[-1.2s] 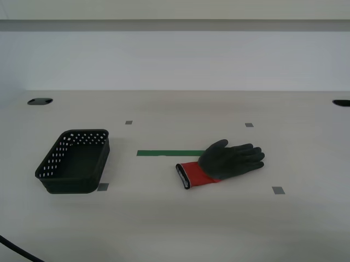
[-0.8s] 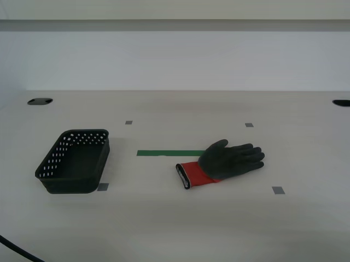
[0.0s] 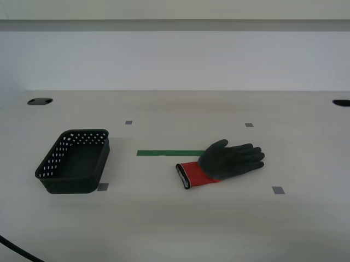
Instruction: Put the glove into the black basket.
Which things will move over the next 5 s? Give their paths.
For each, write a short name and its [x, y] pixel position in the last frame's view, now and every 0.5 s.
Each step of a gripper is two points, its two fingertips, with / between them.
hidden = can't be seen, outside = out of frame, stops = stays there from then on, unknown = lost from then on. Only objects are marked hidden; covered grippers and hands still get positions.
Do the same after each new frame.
black glove with red cuff: [221, 164] [221, 164] [221, 164] [221, 164] [221, 164] [221, 164] [221, 164] [220, 165] [220, 163] [220, 160] [217, 148]
robot's left gripper: outside outside outside [159, 4]/[159, 4] [221, 70]/[221, 70] [229, 136]/[229, 136] [220, 140]/[234, 150] [221, 150]/[235, 160] [221, 161]/[228, 166] [225, 168]/[225, 168] [225, 146]/[225, 146]

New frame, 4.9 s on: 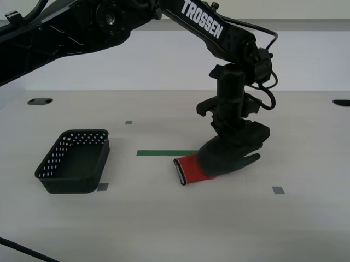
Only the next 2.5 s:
black glove with red cuff: [220, 158] [206, 104] [181, 58] [111, 40] [78, 95] [72, 133]
robot's left gripper: [228, 147]/[228, 148] [221, 103]/[221, 104] [179, 34]/[179, 34] [110, 20]/[111, 20] [71, 89]/[72, 89] [69, 103]/[69, 103]

